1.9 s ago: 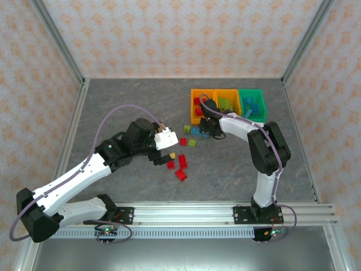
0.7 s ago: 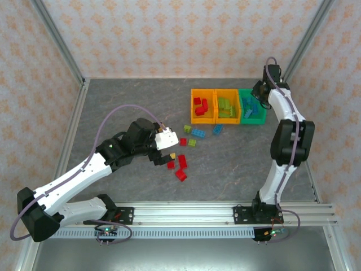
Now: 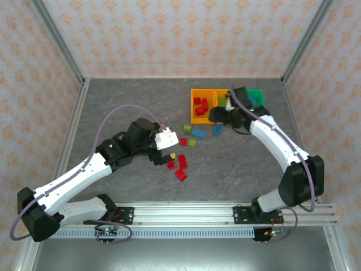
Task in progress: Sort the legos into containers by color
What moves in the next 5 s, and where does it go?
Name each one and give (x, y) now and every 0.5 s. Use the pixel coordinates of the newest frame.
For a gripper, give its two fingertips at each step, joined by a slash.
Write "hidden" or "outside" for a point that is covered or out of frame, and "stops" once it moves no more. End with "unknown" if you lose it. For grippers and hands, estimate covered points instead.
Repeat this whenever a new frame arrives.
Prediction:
long blue lego brick: (198, 133) (198, 133) (200, 135) (203, 141) (221, 128) (242, 103) hidden (248, 99) stops
robot's left gripper: (166, 130)/(174, 153) (166, 130)/(174, 153) (166, 130)/(174, 153) (166, 130)/(174, 153) (166, 130)/(174, 153) (164, 129)/(173, 152) (163, 123)/(177, 141) (176, 124)/(194, 130) (180, 123)/(192, 127) (184, 126)/(189, 128) (209, 108)/(216, 110)
robot's right gripper: (213, 116)/(227, 120) (195, 130)/(208, 127) (192, 136)/(204, 132) (198, 137)/(203, 135) (209, 127)/(214, 127) (251, 88)/(259, 91) (241, 99)/(255, 106) (214, 141)/(231, 149) (215, 144)/(232, 153) (215, 145)/(232, 154) (224, 137)/(240, 148)

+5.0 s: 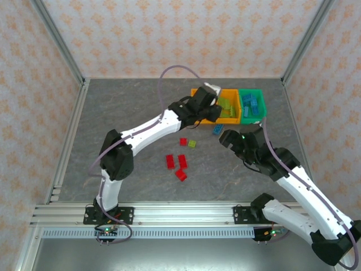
small green lego brick: (192, 144) (192, 144) (192, 144) hidden hidden hidden hidden hidden hidden (227, 109) (227, 109)
robot's left gripper: (210, 107)/(217, 109) (222, 100)/(231, 105) (206, 100)/(217, 107) (162, 118)/(176, 135) (150, 125)/(165, 146) (158, 132)/(169, 154) (167, 141)/(172, 165) (163, 138)/(170, 162) (164, 119)/(181, 129) (175, 133)/(190, 134) (179, 139)/(184, 139)
robot's right gripper: (224, 137)/(240, 148) (230, 140)/(247, 152) (226, 142)/(243, 153) (194, 141)/(210, 147) (188, 142)/(200, 147) (198, 148)/(203, 149) (229, 109)/(234, 112) (226, 94)/(236, 100) (220, 119)/(235, 125) (211, 152)/(228, 157) (212, 151)/(230, 157)

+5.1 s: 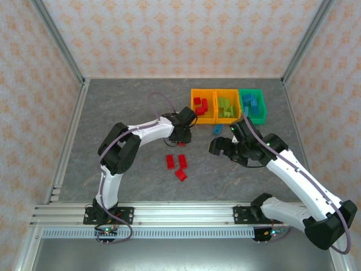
small red lego brick: (182, 142) hidden hidden (200, 107) stops
long red lego brick: (170, 161) (170, 161) (170, 161) (170, 161) (170, 161) hidden hidden hidden hidden (201, 102) (201, 102)
robot's left gripper: (180, 139)/(185, 139) (198, 89)/(204, 89) (194, 90)/(204, 92) (165, 127)/(176, 127) (164, 163)/(175, 162) (166, 164)/(174, 164) (168, 156)/(174, 156) (196, 102)/(201, 102) (196, 99)/(205, 100) (160, 108)/(171, 113) (150, 150)/(157, 168)
robot's right gripper: (213, 150)/(231, 156) (217, 144)/(235, 152) (219, 143)/(237, 151) (213, 142)/(231, 149) (210, 142)/(229, 148) (210, 143)/(228, 149) (200, 148)/(217, 153) (213, 144)/(230, 151) (216, 146)/(233, 154) (193, 154)/(211, 157) (177, 160)/(192, 160)

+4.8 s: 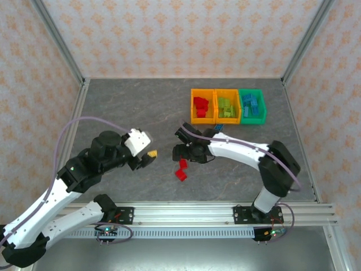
long red lego brick: (182, 161) hidden hidden hidden (208, 112) stops
robot's left gripper: (146, 137)/(156, 150) (156, 160)/(158, 181) (165, 140)/(171, 165) (157, 133)/(167, 156) (157, 129)/(170, 149) (175, 154)/(192, 165) (170, 169)/(187, 169) (174, 179)/(187, 173) (176, 176)/(181, 174) (201, 107)/(206, 106) (196, 100)/(206, 99)
robot's right gripper: (178, 157)/(195, 158) (181, 161)/(187, 161) (198, 127)/(203, 128) (202, 103)/(210, 103) (211, 104)/(227, 106) (218, 147)/(234, 152) (216, 149)/(233, 155) (216, 151)/(233, 156) (213, 161)/(228, 165) (224, 143)/(240, 150) (230, 142)/(245, 150)

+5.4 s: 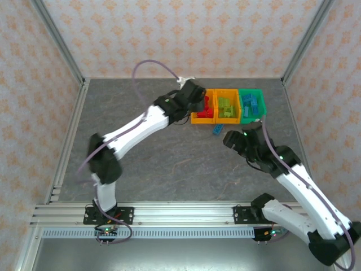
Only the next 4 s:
short blue lego brick: (218, 129) hidden hidden hidden hidden hidden (254, 112) stops
robot's left gripper: (189, 100)/(199, 99) (161, 118)/(173, 125) (159, 142)/(167, 164) (160, 143)/(167, 167) (161, 141)/(167, 165) (160, 141)/(167, 165) (135, 123)/(156, 135) (101, 135)/(122, 134) (107, 128)/(126, 126)
robot's right gripper: (228, 138)/(244, 147) (213, 131)/(228, 138) (211, 129)/(221, 133) (221, 141)/(225, 143) (246, 111)/(249, 113) (247, 106)/(257, 111) (259, 121)/(272, 129) (253, 129)/(270, 137) (249, 124)/(268, 131)

